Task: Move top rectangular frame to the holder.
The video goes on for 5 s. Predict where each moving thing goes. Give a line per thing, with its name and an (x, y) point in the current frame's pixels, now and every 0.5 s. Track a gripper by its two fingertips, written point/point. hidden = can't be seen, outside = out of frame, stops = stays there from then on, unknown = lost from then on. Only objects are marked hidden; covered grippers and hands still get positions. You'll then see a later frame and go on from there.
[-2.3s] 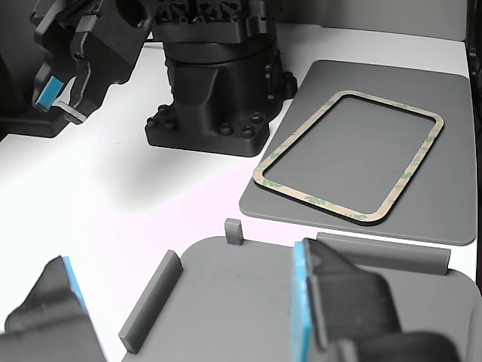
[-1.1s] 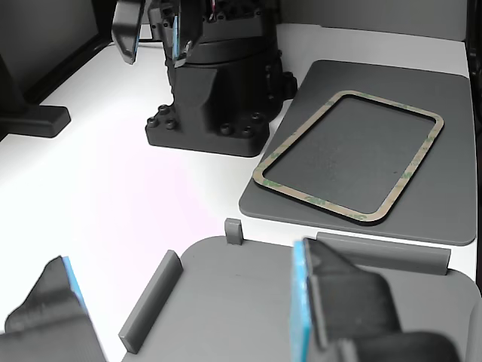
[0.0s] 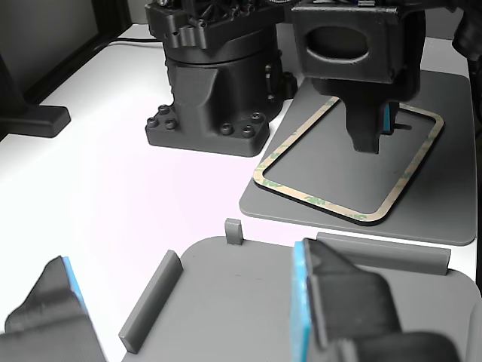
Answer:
rectangular frame with adhesive tape: (352, 152) (352, 152) (352, 152) (352, 152) (352, 152) (352, 151) (367, 138) (386, 123) (383, 143) (350, 216) (325, 280)
left gripper: (368, 152)/(386, 134) (352, 173)/(372, 155) (337, 194)/(358, 177) (325, 211)/(346, 195) (325, 212)/(342, 199) (325, 213)/(337, 204) (311, 186)/(326, 180) (294, 152)/(313, 150) (255, 154)/(276, 155) (183, 210)/(203, 215) (138, 267)/(157, 275)

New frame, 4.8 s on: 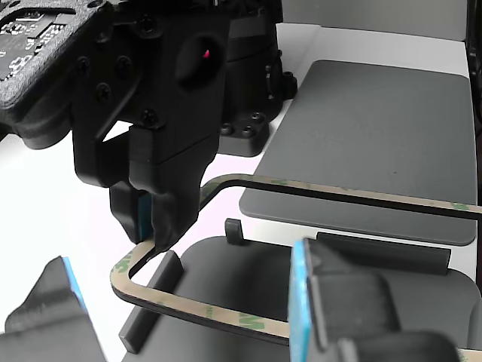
rectangular frame with adhesive tape: (330, 260) (319, 309) (315, 312) (312, 315) (309, 318) (308, 321) (308, 324) (307, 329) stops
left gripper: (140, 244)/(159, 251) (134, 303)/(153, 311) (133, 306)/(153, 313) (133, 309)/(153, 316) (132, 311)/(153, 318) (133, 316)/(153, 322) (135, 320)/(154, 326) (125, 316)/(154, 327) (81, 254)/(106, 266) (31, 178)/(45, 190) (12, 128)/(29, 141)

